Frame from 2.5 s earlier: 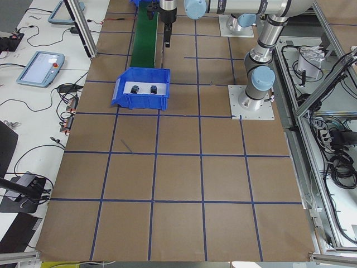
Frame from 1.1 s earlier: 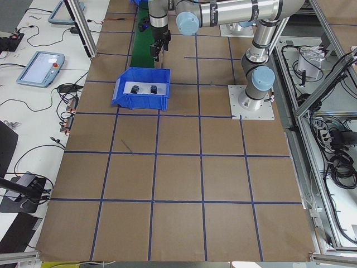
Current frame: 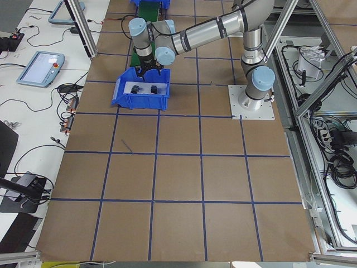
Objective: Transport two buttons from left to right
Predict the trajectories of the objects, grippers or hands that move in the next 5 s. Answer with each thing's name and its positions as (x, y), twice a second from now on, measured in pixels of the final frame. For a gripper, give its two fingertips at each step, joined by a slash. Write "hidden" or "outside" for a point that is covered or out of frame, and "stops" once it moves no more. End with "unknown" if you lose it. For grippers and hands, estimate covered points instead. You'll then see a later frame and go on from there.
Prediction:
red push button: (153, 90) (153, 90) (153, 90) (149, 84) (144, 76) (143, 63) (143, 55) (143, 55) (144, 57) hidden hidden
robot's left gripper: (144, 84)/(159, 80) (146, 90)/(160, 87) (148, 91)/(161, 89) (149, 90)/(156, 89) (142, 80)/(148, 78) (139, 62)/(145, 59) (141, 57)/(144, 53) (139, 57)/(140, 53) (140, 59)/(141, 55) (138, 59)/(139, 50) (134, 62)/(141, 53)

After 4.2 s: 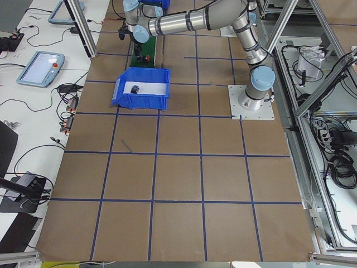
yellow push button: (134, 90) (134, 90) (134, 90) (134, 90) (134, 90) (134, 90) (134, 90) (134, 90) (133, 89) (133, 82) (133, 73)
robot's left gripper: (140, 60)/(140, 54) (136, 58)/(139, 49) (133, 70)/(143, 60) (132, 80)/(146, 74) (129, 84)/(144, 82) (126, 82)/(140, 84) (128, 86)/(141, 87) (129, 87)/(141, 88) (131, 88)/(138, 88) (131, 81)/(137, 80) (128, 70)/(135, 69)

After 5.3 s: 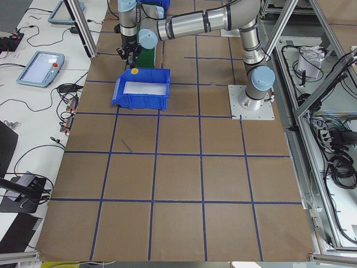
red push button: hidden hidden (145, 41) (145, 40) hidden hidden (146, 36) (146, 35) (146, 33) stops
yellow push button: (133, 67) (136, 62) (139, 57) (144, 56) (146, 55) (146, 54) (147, 52) (147, 51) (147, 50) stops
robot's left gripper: (128, 63)/(134, 61) (131, 56)/(133, 52) (133, 57)/(134, 53) (138, 57)/(139, 53) (140, 57)/(141, 52) (138, 52)/(138, 42) (151, 42)/(152, 31) (160, 47)/(163, 36) (162, 46)/(165, 35) (164, 45)/(167, 34) (166, 46)/(168, 35)
robot's right gripper: outside outside outside outside outside outside outside outside outside (166, 2)/outside (155, 11)/(155, 3)

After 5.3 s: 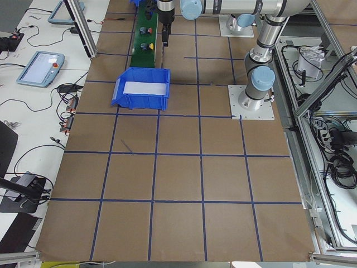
red push button: (146, 31) (146, 29) (146, 28) (147, 27) (147, 25) (146, 23) hidden hidden hidden hidden hidden
yellow push button: (147, 46) (147, 45) (147, 43) (148, 42) (148, 41) (148, 40) (148, 38) (148, 37) (148, 36) stops
robot's right gripper: (148, 15)/(149, 8) (146, 24)/(147, 16) (145, 28)/(145, 20) (145, 30)/(146, 22) (142, 30)/(143, 24) (143, 26)/(143, 23) (142, 8)/(142, 4) outside outside outside outside

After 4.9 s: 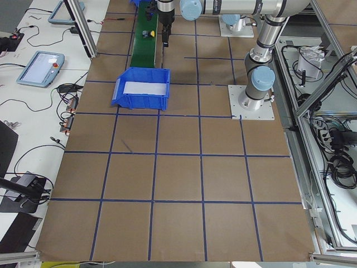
yellow push button: (148, 34) (149, 33) (149, 32) (149, 30) (149, 29) (149, 28) (149, 27) (149, 26) (150, 24) hidden hidden
robot's right gripper: outside outside outside outside outside (144, 1)/outside (143, 19)/(141, 12) (143, 27)/(144, 19) (144, 29)/(145, 22) (145, 28)/(146, 25) (144, 22)/(144, 19)

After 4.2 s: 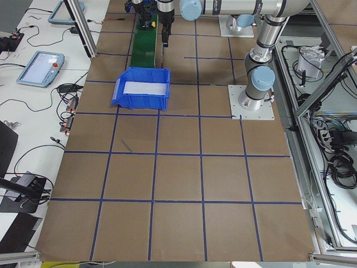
robot's right gripper: (145, 30)/(146, 23) (145, 26)/(146, 23) (141, 17)/(141, 13) outside outside outside outside outside outside outside outside

